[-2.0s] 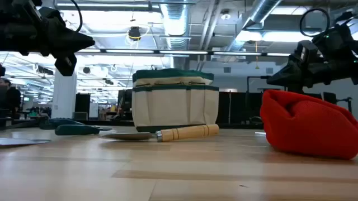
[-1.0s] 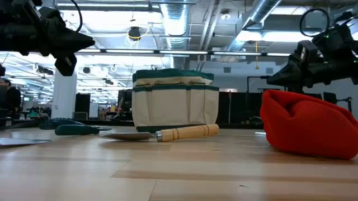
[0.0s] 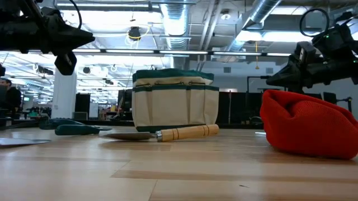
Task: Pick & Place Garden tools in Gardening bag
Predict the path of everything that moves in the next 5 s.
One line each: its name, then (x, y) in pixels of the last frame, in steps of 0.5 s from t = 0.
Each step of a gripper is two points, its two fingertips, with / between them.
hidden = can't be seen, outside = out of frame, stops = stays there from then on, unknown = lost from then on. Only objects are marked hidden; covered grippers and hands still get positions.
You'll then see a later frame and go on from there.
red rolled gloves: (309, 124) (309, 124) (309, 124) (309, 124) (309, 124) (309, 124) (308, 121) (303, 107) (237, 47) (189, 32) (176, 56)
robot's left gripper: (93, 36)/(92, 36) (91, 15)/(91, 15) (91, 14)/(91, 14) (89, 11)/(89, 11) (90, 13)/(89, 11) (93, 19)/(87, 6) (96, 26)/(89, 9) (96, 26)/(90, 12) (92, 18)/(92, 18) stops
robot's right gripper: (265, 83)/(265, 83) (264, 81)/(264, 81) (261, 32)/(261, 33) outside (321, 23)/(326, 28) (308, 60)/(336, 70) (268, 114)/(302, 119) (278, 138)/(290, 139) (202, 37)/(204, 40) (171, 30)/(172, 31) (162, 60)/(162, 61)

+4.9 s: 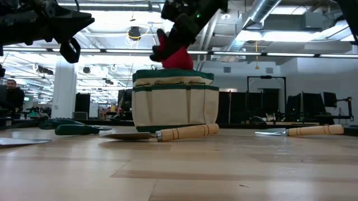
wooden-handled trowel: (302, 131) (302, 131) (302, 131) (302, 131) (302, 131) (302, 131) (302, 131) (302, 131) (302, 131) (294, 100) (298, 111)
robot's right gripper: (162, 58)/(162, 58) (163, 64)/(163, 64) (170, 67)/(167, 67) (213, 54)/(215, 60) (266, 70)/(270, 73) (304, 97)/(314, 99) (307, 112)/(318, 116) (319, 130)/(327, 131) (331, 138)/(332, 138) (322, 93)/(321, 95) (333, 110)/(327, 111)

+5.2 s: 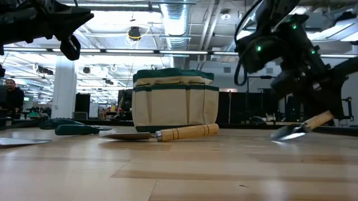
wooden-handled trowel: (303, 127) (299, 133) (299, 133) (302, 133) (301, 133) (300, 131) (300, 128) (282, 114) (237, 83) (191, 51) (186, 54)
robot's right gripper: (338, 120)/(332, 121) (329, 127)/(315, 128) (298, 98)/(305, 99) (291, 109)/(322, 108) (305, 125)/(342, 127) (304, 141)/(340, 144) (313, 140)/(320, 140) (274, 105)/(279, 107) (220, 35)/(224, 36) (189, 39)/(193, 39) (185, 42)/(189, 42)

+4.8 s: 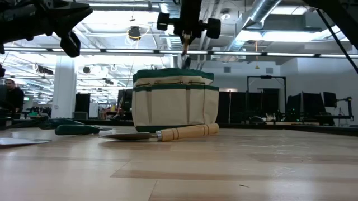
wooden-handled trowel: (186, 55) (186, 54) (185, 64) (217, 70) (252, 85) (281, 113) (293, 133) (298, 143) stops
robot's right gripper: (184, 42)/(188, 43) (184, 41)/(188, 41) (184, 51)/(187, 51) (207, 47)/(211, 47) (245, 86)/(251, 85) (261, 118)/(268, 117) (273, 140)/(282, 139) (271, 143)/(285, 141) (261, 141)/(282, 138) (244, 140)/(262, 138) (238, 137)/(250, 135)

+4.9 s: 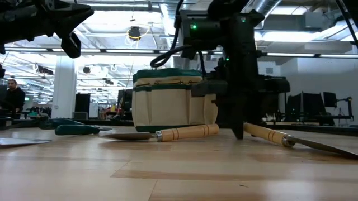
wooden-handled trowel: (296, 141) (296, 141) (296, 141) (296, 141) (296, 141) (296, 141) (292, 130) (273, 105) (210, 47) (192, 51) (184, 59)
robot's right gripper: (240, 138)/(252, 135) (242, 137)/(253, 134) (241, 104)/(255, 103) (253, 85)/(269, 95) (246, 118)/(263, 122) (243, 134)/(260, 136) (252, 138)/(257, 138) (235, 92)/(240, 92) (206, 30)/(209, 31) (194, 33)/(198, 33) (186, 38)/(190, 39)

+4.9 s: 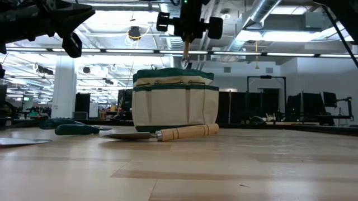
wooden-handled trowel: (186, 58) (179, 64) (173, 70) (167, 76) (166, 67) (164, 69) (162, 77) (162, 84) (164, 88) (163, 81) (162, 73)
canvas gardening bag with green trim: (175, 100) (175, 99) (175, 99) (175, 98) (175, 100) (175, 100) (175, 100) (176, 99) (177, 99) (180, 99) (183, 99)
robot's right gripper: (187, 39)/(190, 40) (181, 50)/(185, 50) (173, 51)/(176, 52) (169, 56)/(173, 57) (168, 43)/(171, 44) (162, 52)/(166, 52) (160, 53)/(164, 53) (162, 66)/(165, 67) (157, 66)/(161, 66) (152, 42)/(156, 43) (156, 46)/(160, 46)

